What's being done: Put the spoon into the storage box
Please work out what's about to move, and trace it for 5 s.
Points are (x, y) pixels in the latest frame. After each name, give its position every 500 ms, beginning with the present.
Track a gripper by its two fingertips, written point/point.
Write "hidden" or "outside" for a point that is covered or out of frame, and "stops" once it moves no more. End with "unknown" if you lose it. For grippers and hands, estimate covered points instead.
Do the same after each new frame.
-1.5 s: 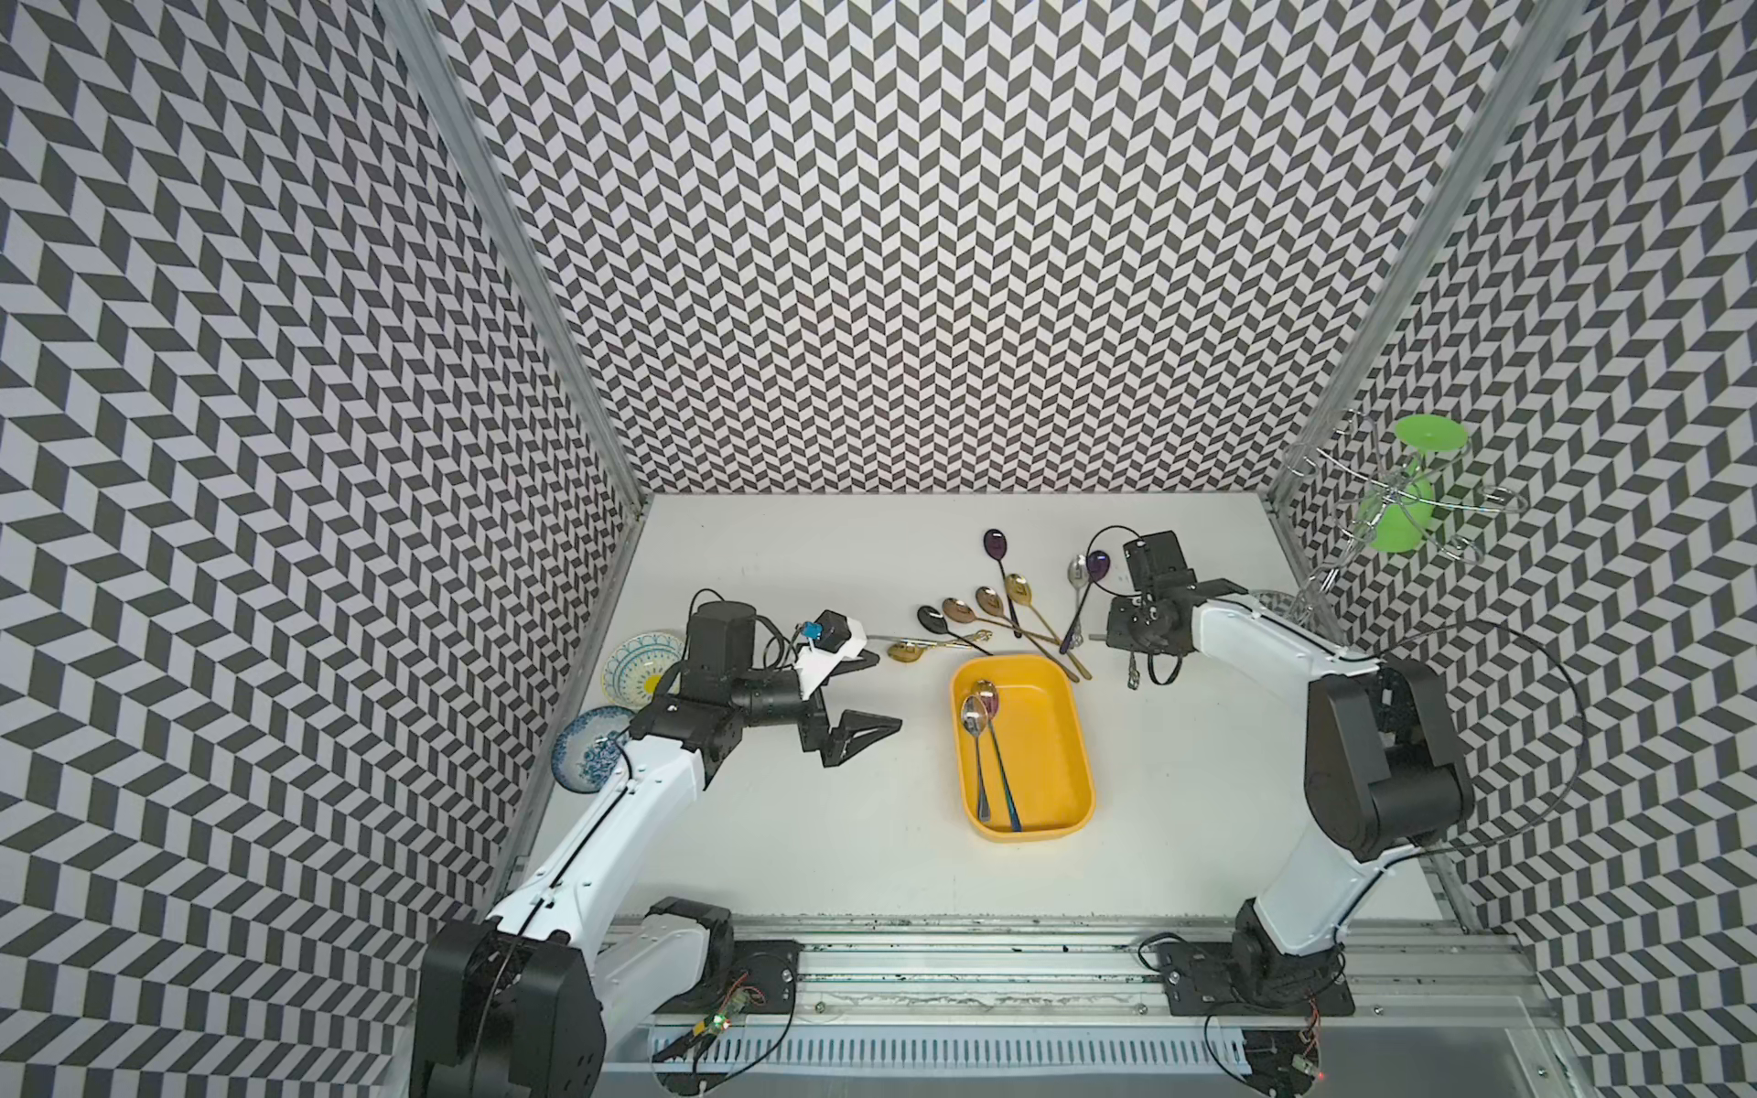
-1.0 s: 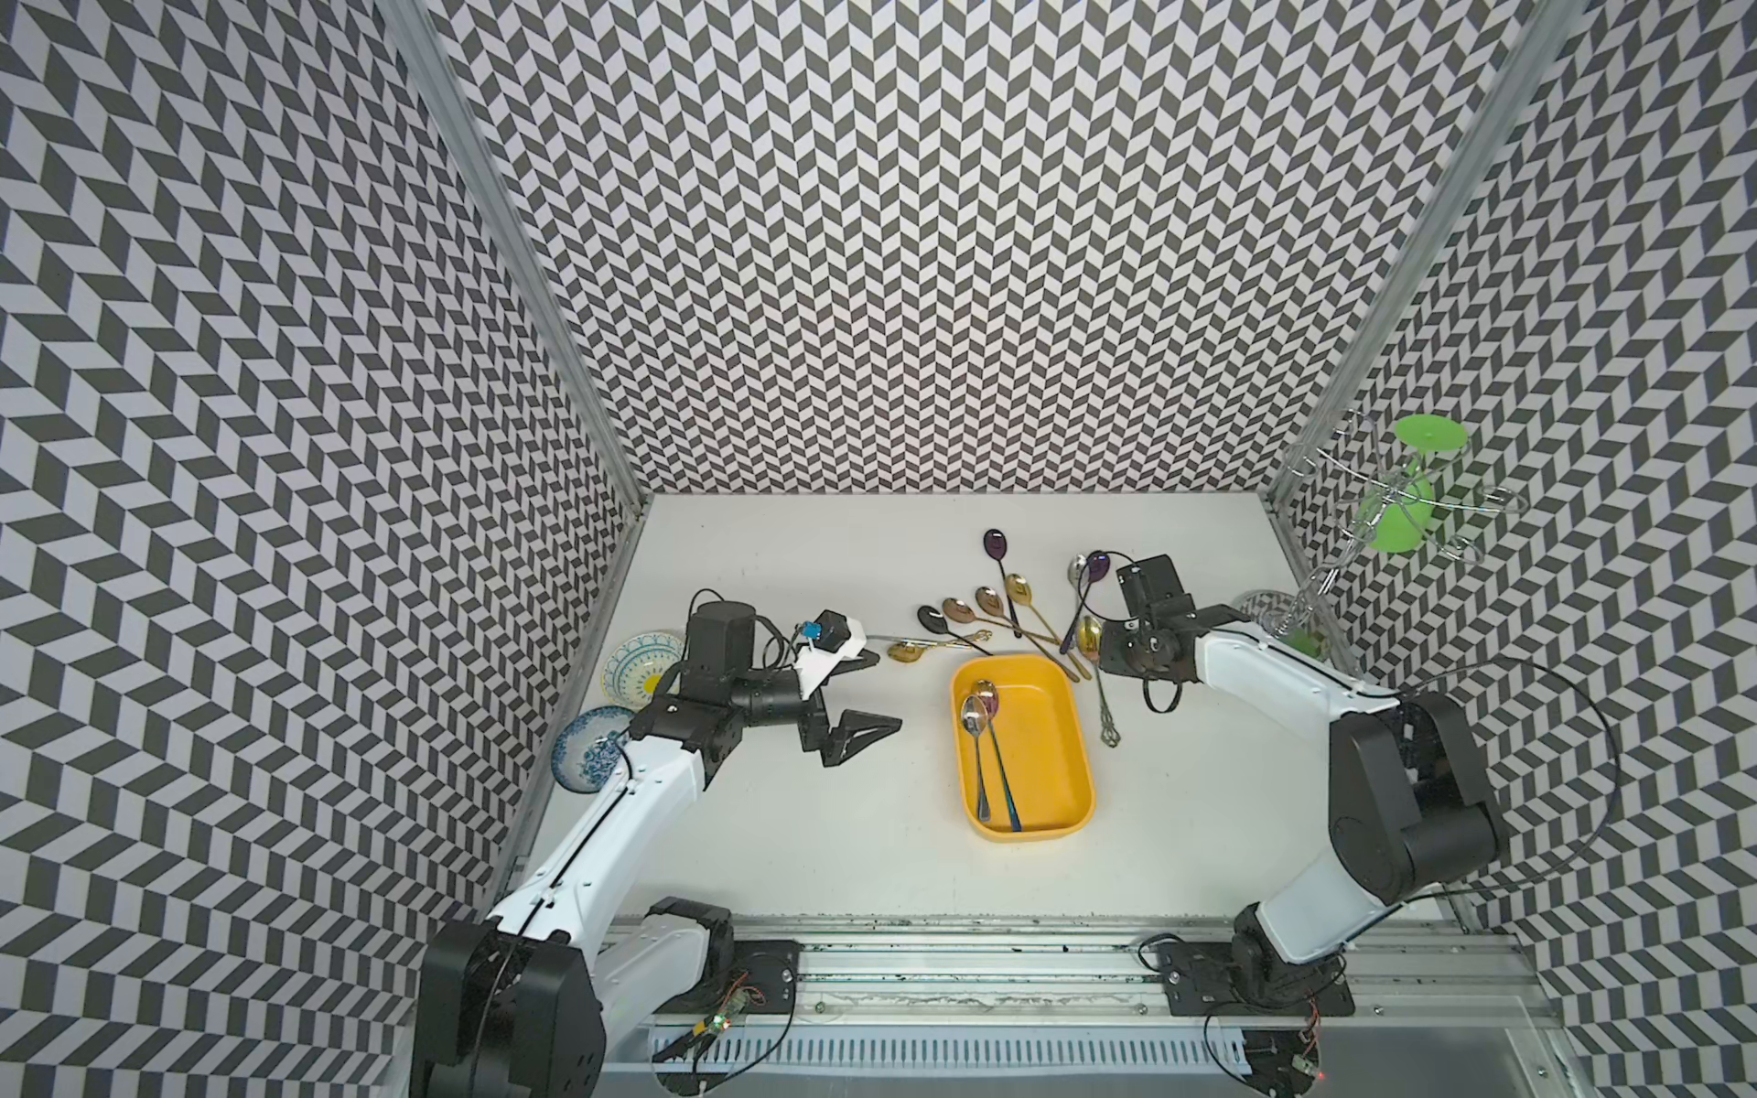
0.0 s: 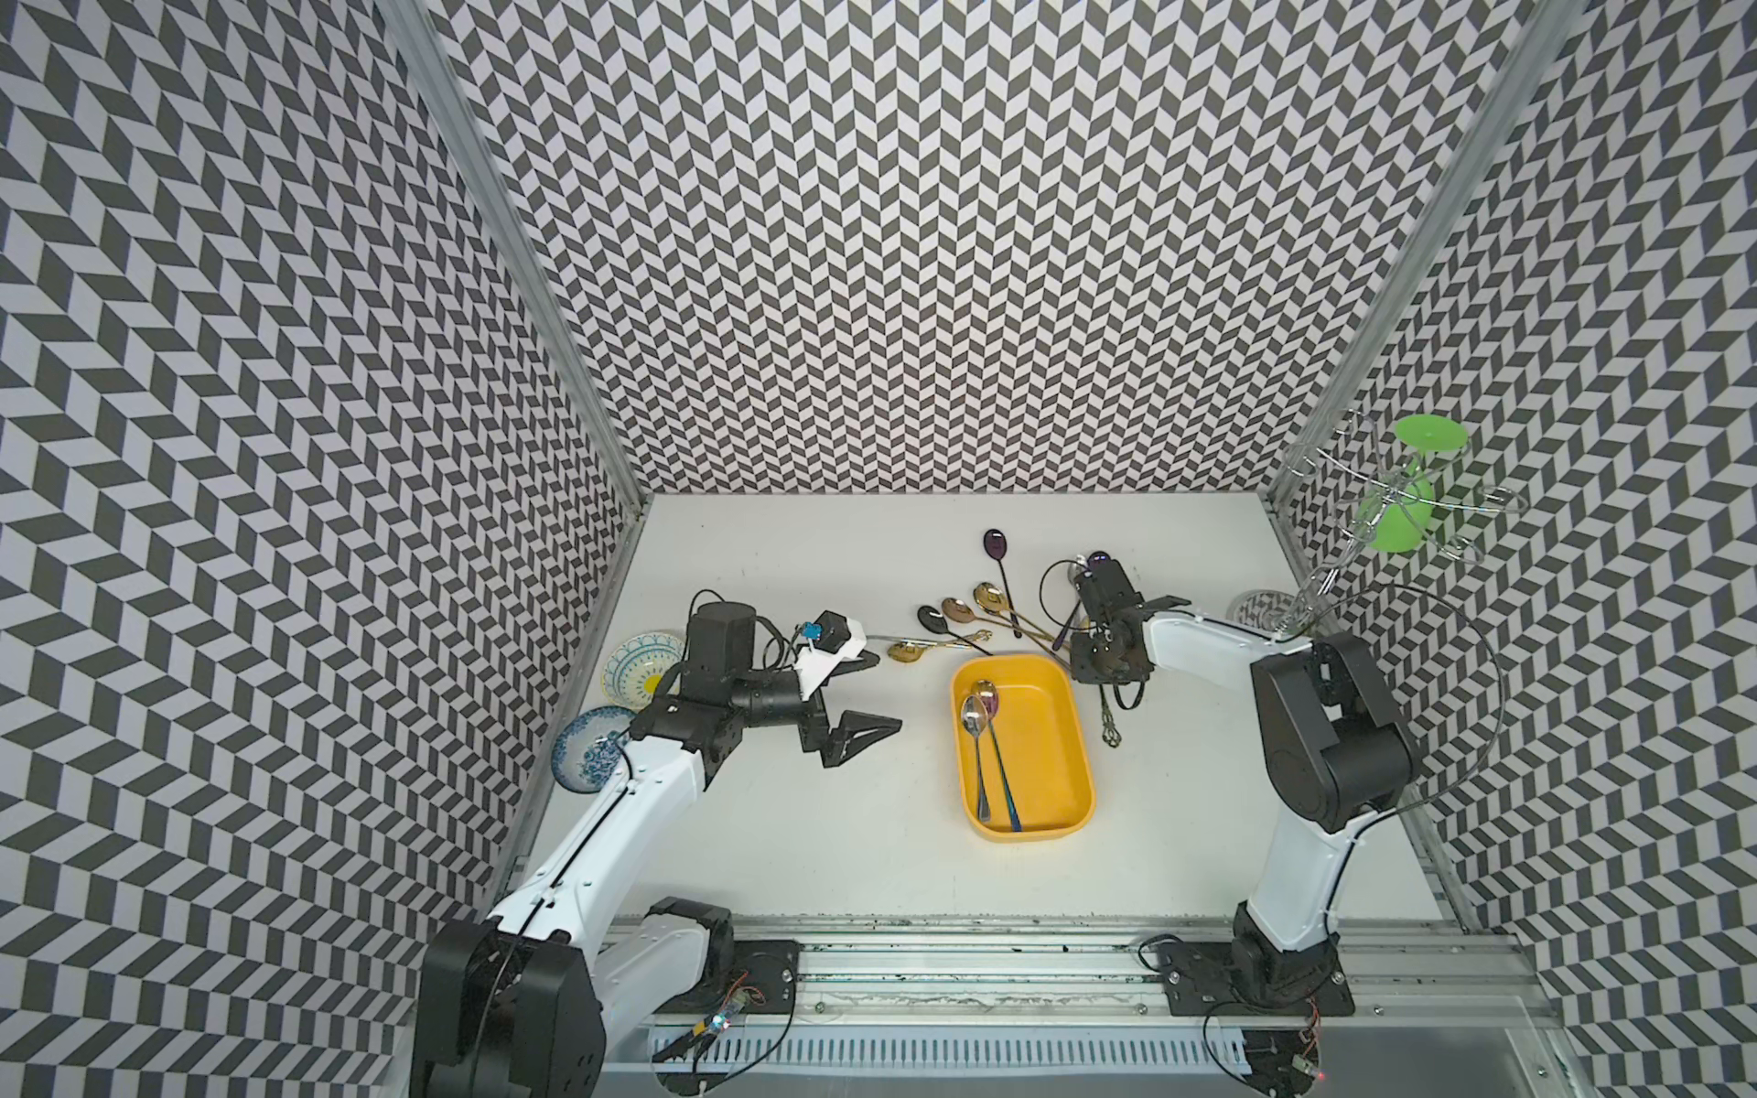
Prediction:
gold spoon with ornate silver handle: (1101, 689) (1103, 699) (1105, 710) (1076, 729) (1039, 748) stops
robot's left gripper: (879, 660)/(900, 724) (879, 660)/(900, 724) (878, 660)/(900, 723) (875, 657)/(900, 718) (866, 616)/(902, 653) (864, 599)/(905, 624) (871, 588)/(912, 605) (882, 584)/(924, 596) (898, 581)/(931, 586) (909, 603)/(933, 603) (919, 618)/(933, 616)
robot's right gripper: (1089, 669)/(1102, 669) (1104, 685)/(1106, 685) (1109, 679)/(1111, 679) (1063, 700)/(1065, 700) (1016, 711)/(1036, 710) (1026, 683)/(1058, 680) (1067, 648)/(1120, 640) (1100, 664)/(1175, 645) (1127, 664)/(1207, 649) stops

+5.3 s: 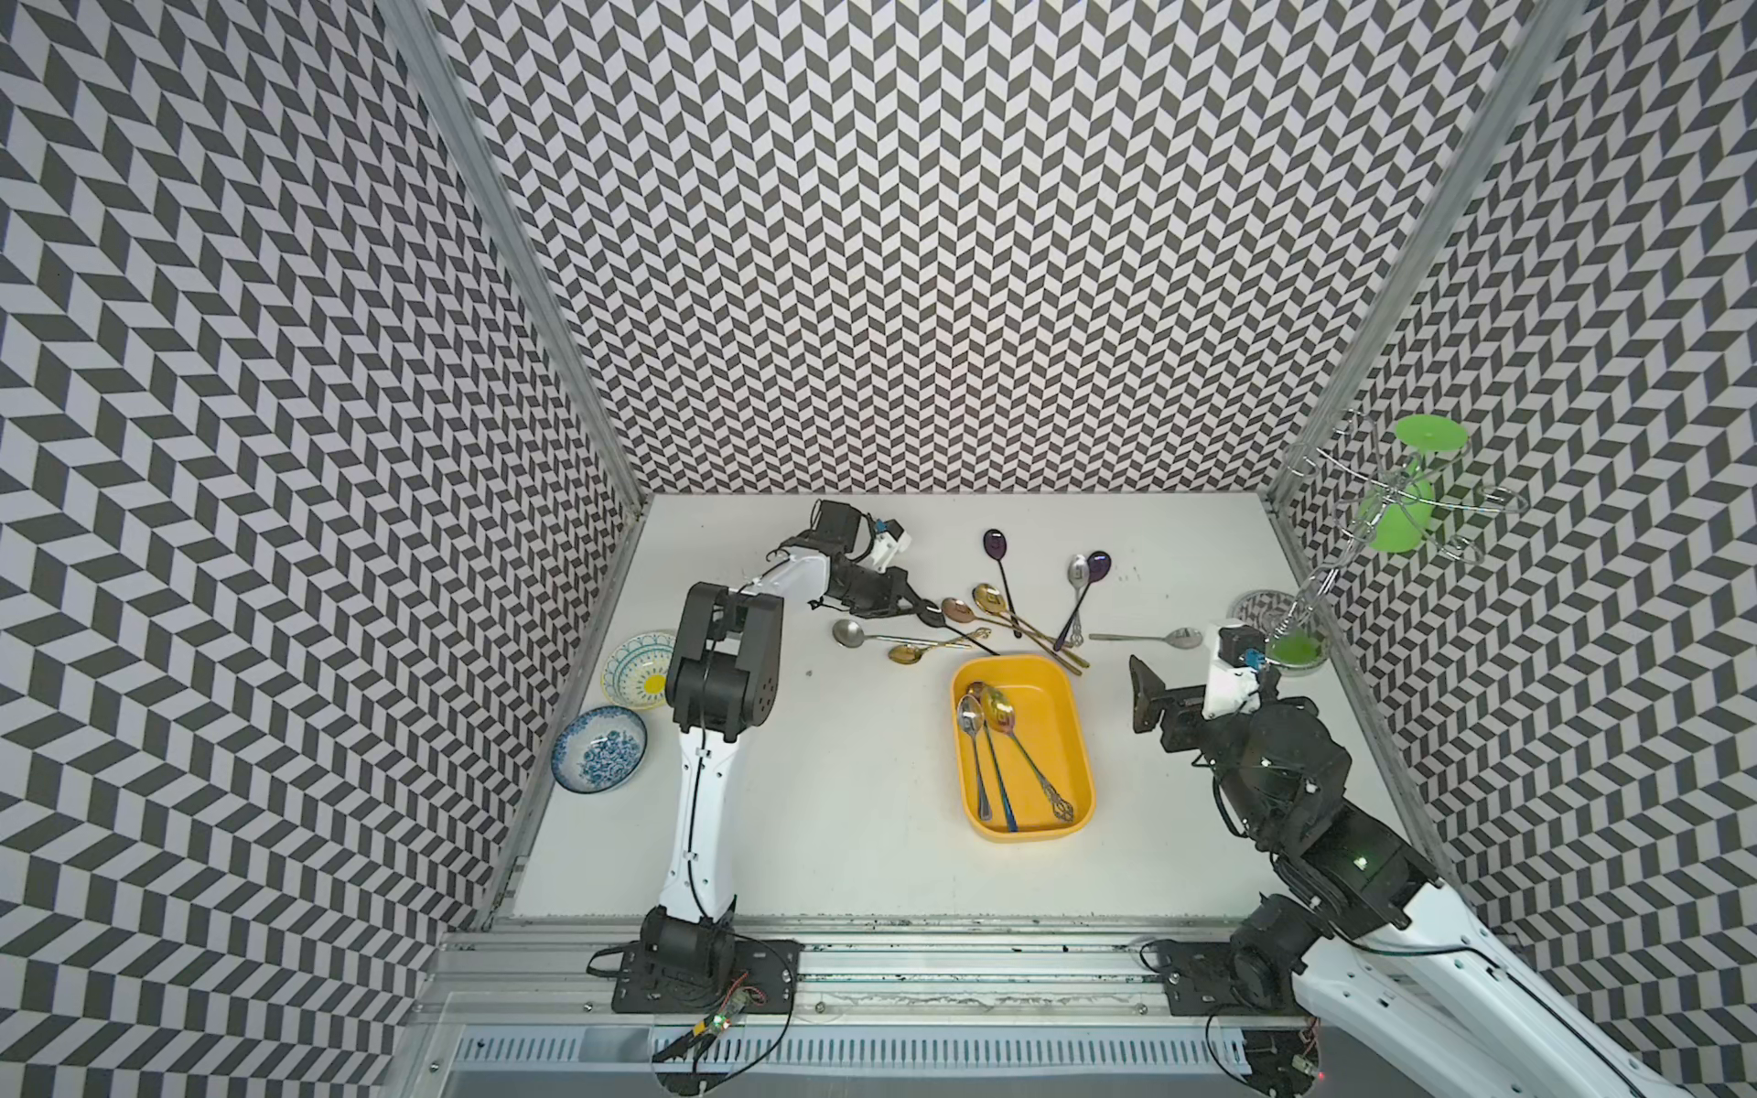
black spoon: (953, 629) (955, 617) (955, 593) (974, 597) (1012, 649) (1028, 696) (1032, 749) stops
robot's left gripper: (925, 614)/(931, 613) (916, 601)/(918, 601) (908, 541)/(910, 542) (930, 536)/(931, 537) (988, 583)/(990, 585) (1019, 621)/(1021, 626) (1033, 639)/(1039, 656) (995, 600)/(1016, 631) (953, 578)/(985, 601) (942, 591)/(977, 605) (930, 604)/(961, 609)

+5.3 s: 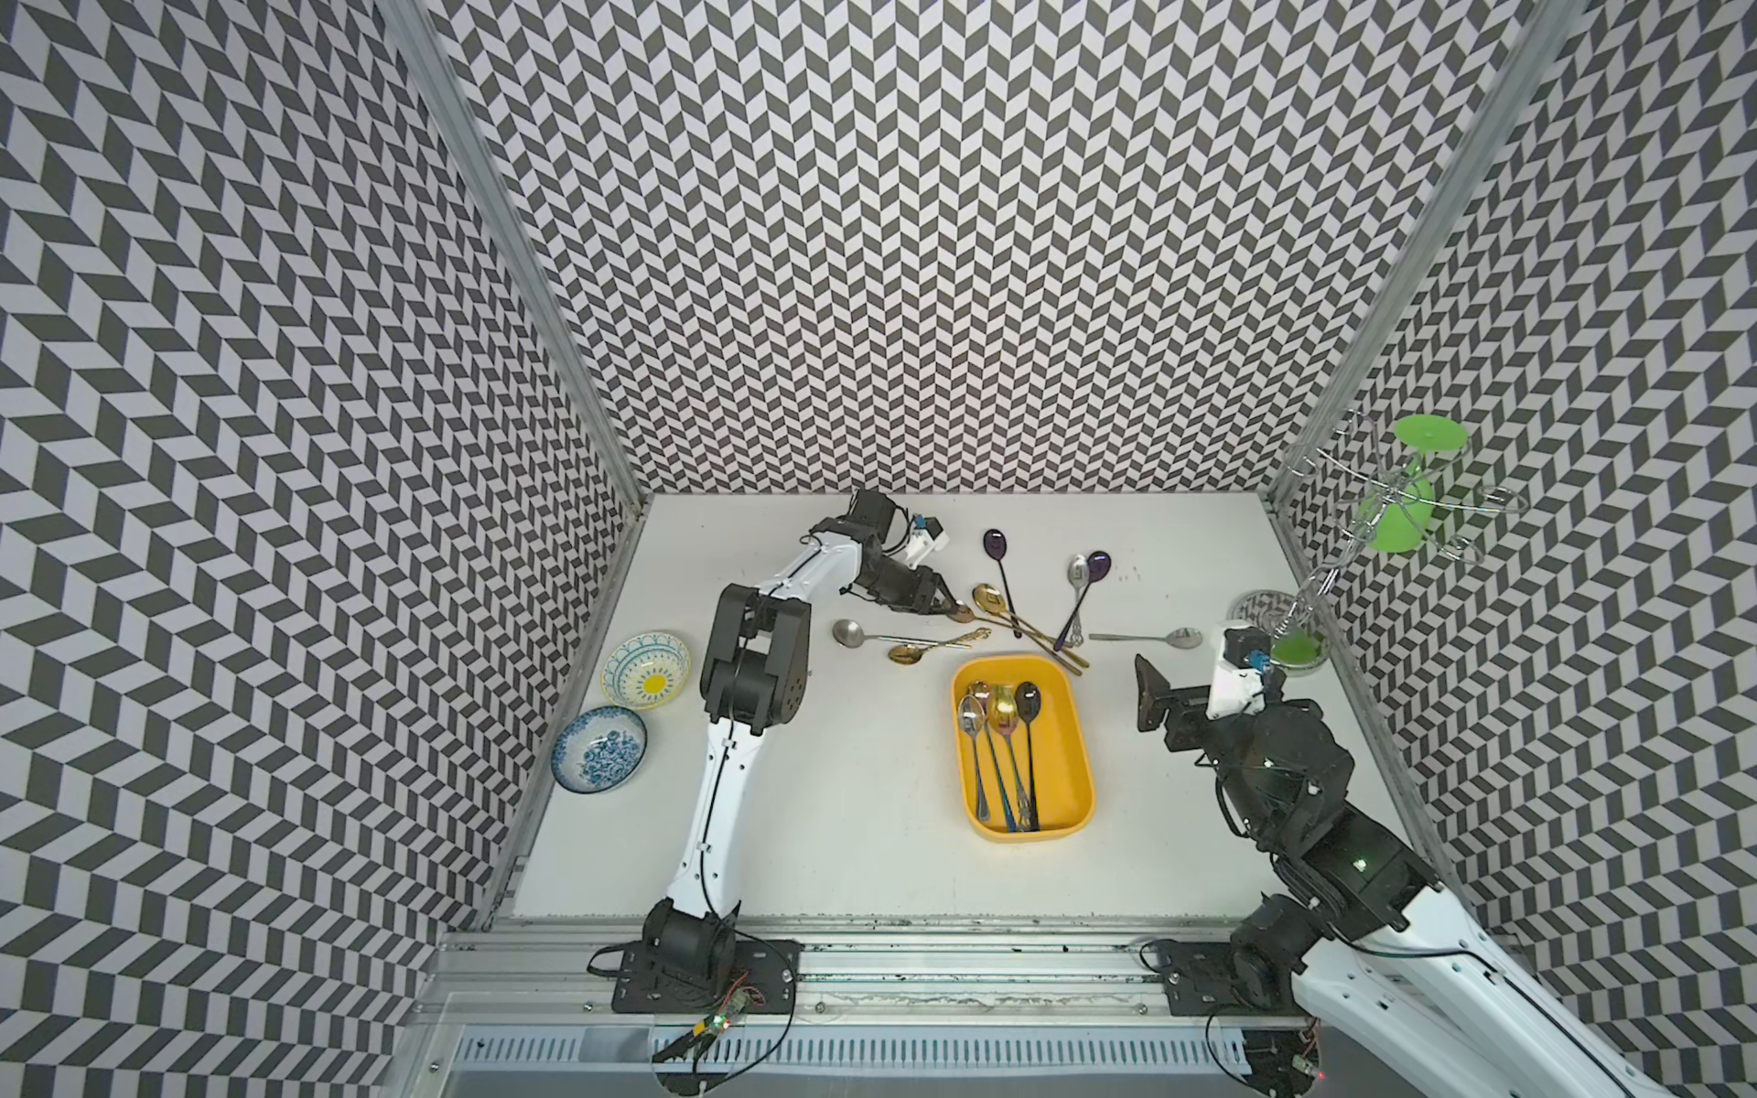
copper spoon: (997, 623) (997, 622) (997, 618) (990, 590) (980, 565) (995, 582) (1010, 653) (1026, 717) (1027, 748) stops
long gold spoon: (1029, 623) (1029, 623) (1029, 623) (1023, 603) (1017, 592) stops
bronze spoon: (1027, 634) (1027, 634) (1029, 631) (1023, 599) stops
robot's left gripper: (937, 605)/(960, 608) (945, 608)/(957, 609) (950, 605)/(951, 605) (930, 578)/(931, 578) (919, 539)/(920, 539) (937, 544)/(938, 545) (970, 590)/(971, 591) (999, 649)/(999, 651) (1017, 648)/(1018, 670) (1014, 609)/(1024, 654) (964, 594)/(989, 646)
robot's right gripper: (1139, 657)/(1221, 647) (1138, 658)/(1221, 647) (1139, 657)/(1222, 647) (1139, 657)/(1222, 647) (1141, 657)/(1224, 647) (1143, 656)/(1226, 647) (1144, 656)/(1227, 647) (1144, 656)/(1227, 647) (1145, 656)/(1228, 647) (1144, 650)/(1227, 646) (1114, 622)/(1188, 630)

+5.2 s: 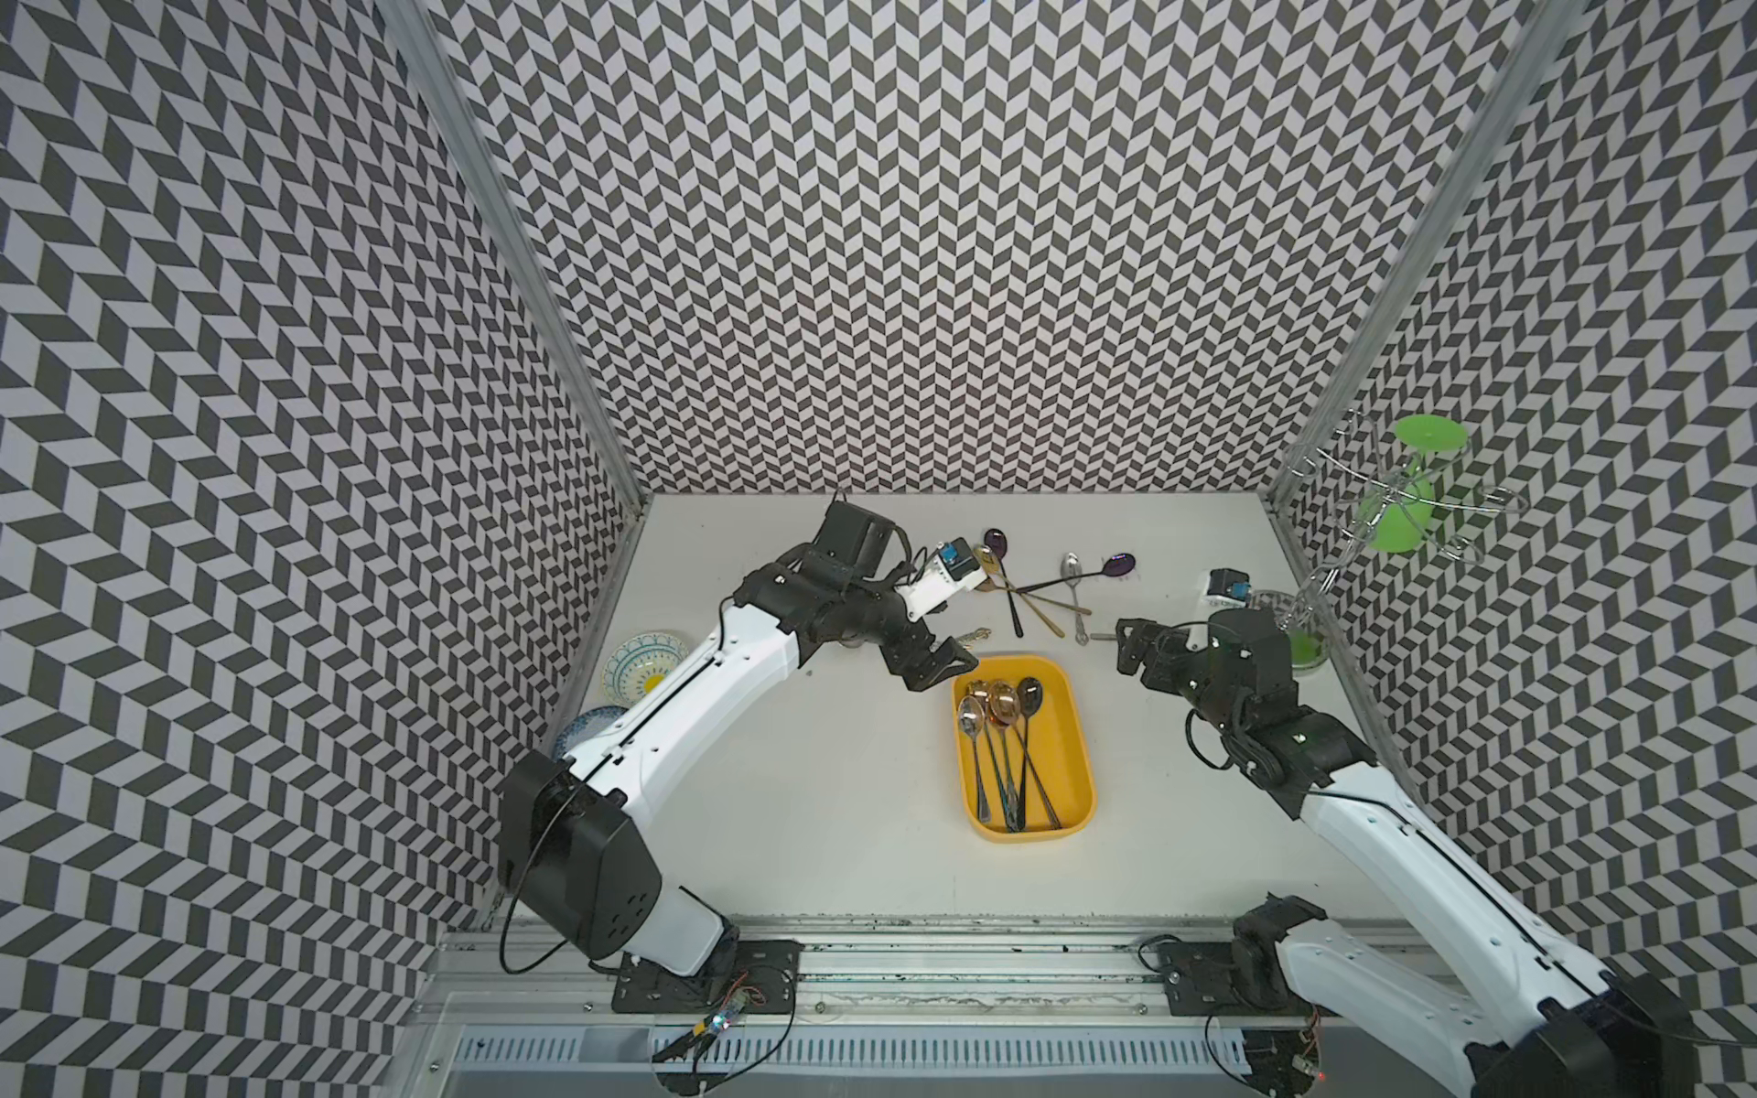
silver spoon: (1147, 637) (1147, 637) (1147, 637) (1147, 637) (1147, 637) (1147, 637) (1146, 638) (1146, 641) (1128, 626) (1091, 617) (1042, 680)
robot's left gripper: (945, 607)/(974, 664) (913, 651)/(942, 715) (902, 671)/(924, 738) (891, 659)/(915, 725) (882, 652)/(907, 717) (876, 649)/(903, 713) (875, 653)/(902, 717) (872, 650)/(900, 714) (869, 648)/(897, 710) (855, 634)/(892, 689) (849, 630)/(888, 684)
robot's right gripper: (1119, 624)/(1183, 638) (1143, 620)/(1198, 645) (1170, 630)/(1216, 662) (1174, 635)/(1203, 657) (1179, 634)/(1206, 654) (1183, 628)/(1201, 641) (1191, 628)/(1193, 629) (1185, 634)/(1186, 635) (1189, 598)/(1190, 599) (1126, 564)/(1128, 564) (1036, 617)/(1038, 616)

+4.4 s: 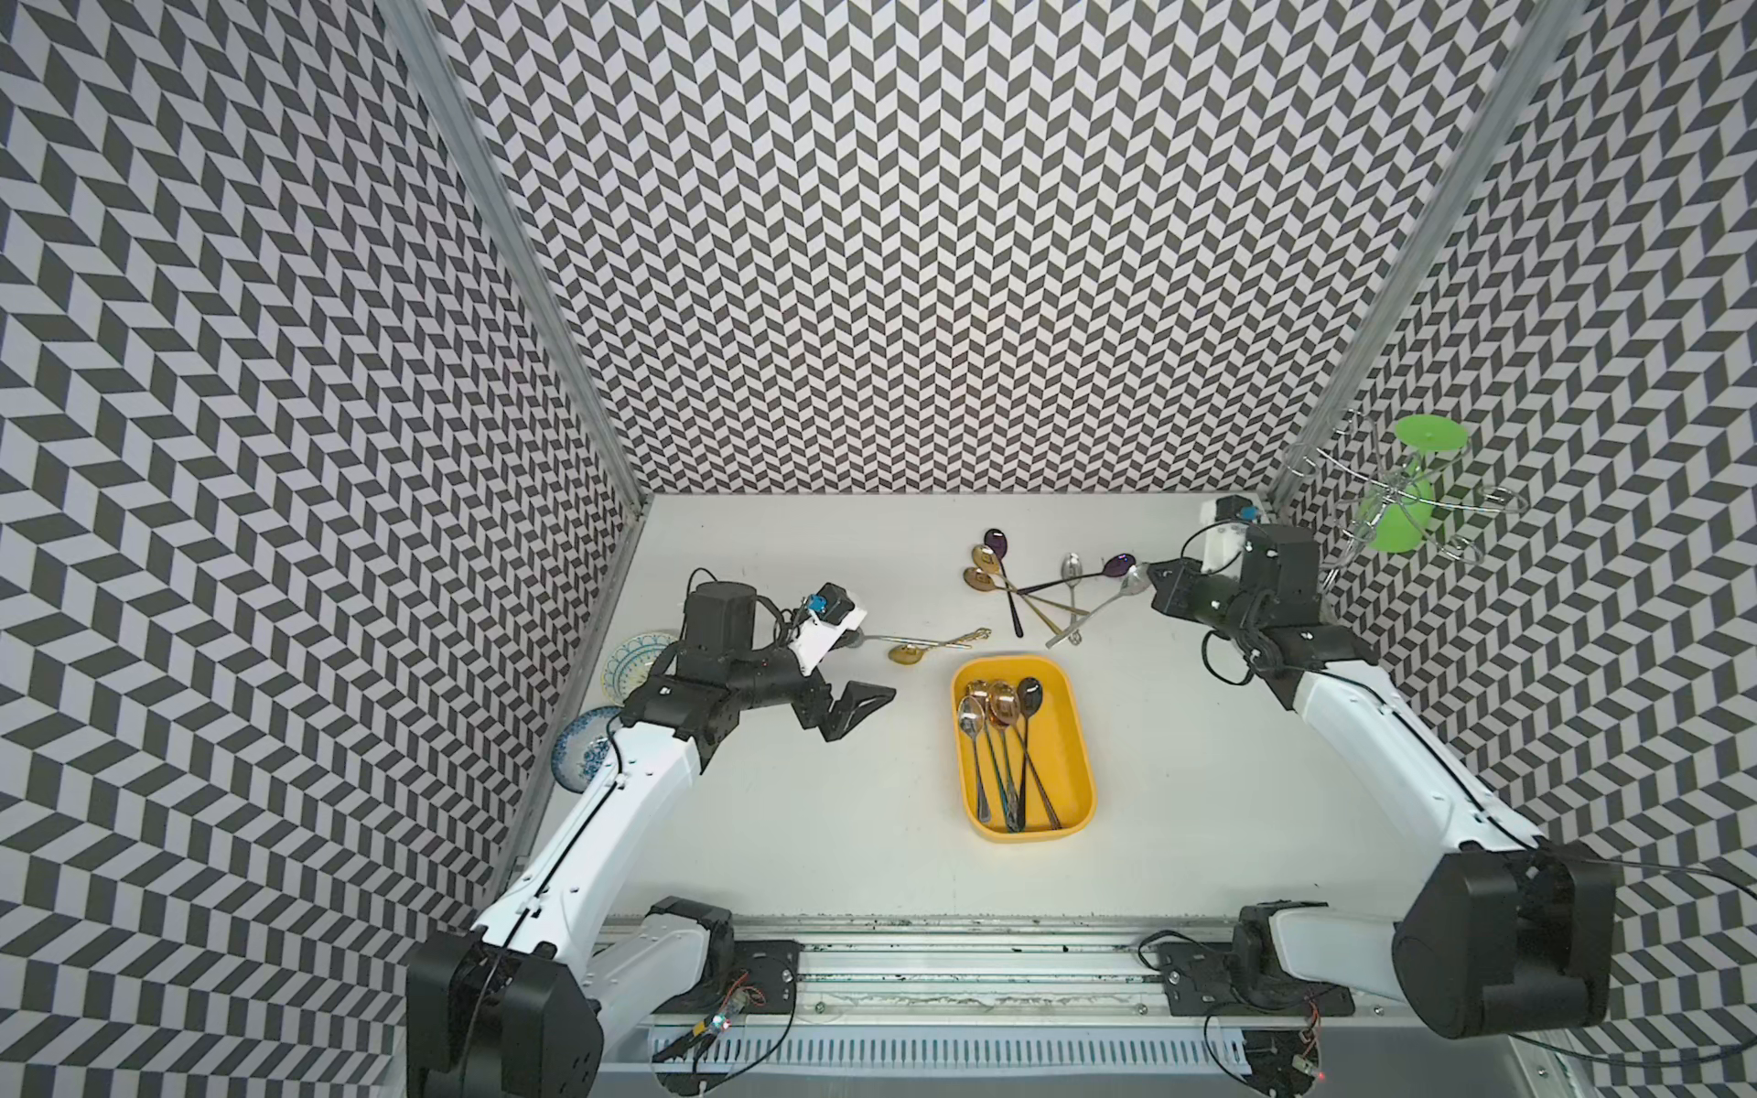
silver spoon: (1101, 604) (1052, 668) (1034, 715) (1047, 743) stops
robot's left gripper: (857, 636)/(892, 693) (850, 631)/(889, 684) (847, 628)/(886, 682) (846, 628)/(885, 681) (844, 627)/(884, 680) (834, 621)/(877, 669) (816, 612)/(866, 649) (810, 610)/(860, 628) (815, 622)/(860, 627) (827, 638)/(860, 637) (840, 633)/(854, 631)
robot's right gripper: (1147, 569)/(1148, 569) (1043, 607)/(1044, 606) (1022, 655)/(1023, 653) (1030, 682)/(1032, 679) (1043, 669)/(1056, 652) (1063, 649)/(1096, 622) (1100, 655)/(1163, 620) (1131, 654)/(1214, 626) (1154, 647)/(1242, 628) stops

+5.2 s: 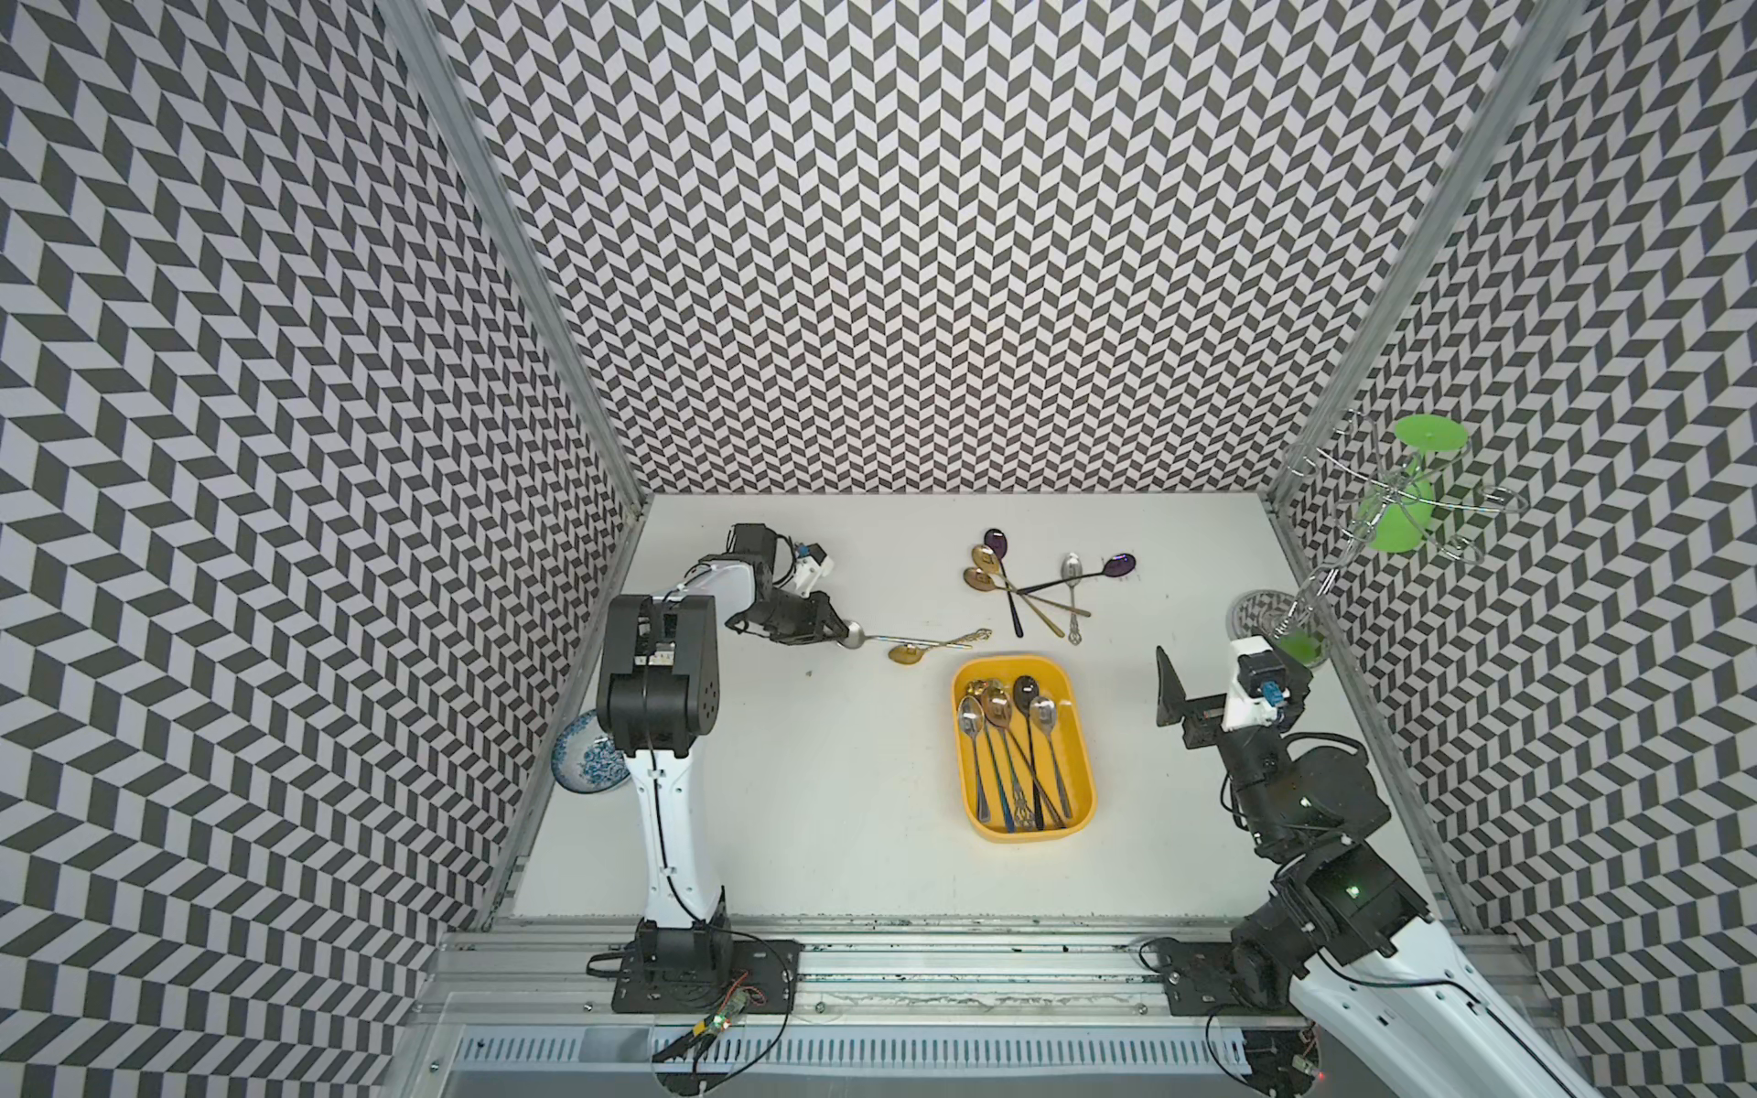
round-bowled silver spoon: (892, 637) (883, 621) (881, 583) (904, 575) (946, 613) (978, 698) (994, 741) stops
robot's left gripper: (842, 634)/(848, 632) (834, 623)/(837, 623) (826, 567)/(828, 567) (848, 541)/(850, 542) (895, 542)/(897, 546) (954, 632)/(955, 636) (995, 673)/(995, 682) (999, 637)/(999, 680) (946, 582)/(968, 648) (887, 594)/(925, 655) (849, 600)/(892, 655)
robot's right gripper: (1157, 649)/(1246, 631) (1154, 650)/(1242, 631) (1153, 651)/(1241, 631) (1157, 648)/(1245, 630) (1157, 650)/(1246, 632) (1159, 650)/(1248, 632) (1160, 650)/(1251, 632) (1161, 650)/(1251, 632) (1138, 651)/(1222, 629) (1086, 601)/(1162, 585) (1040, 554)/(1098, 561)

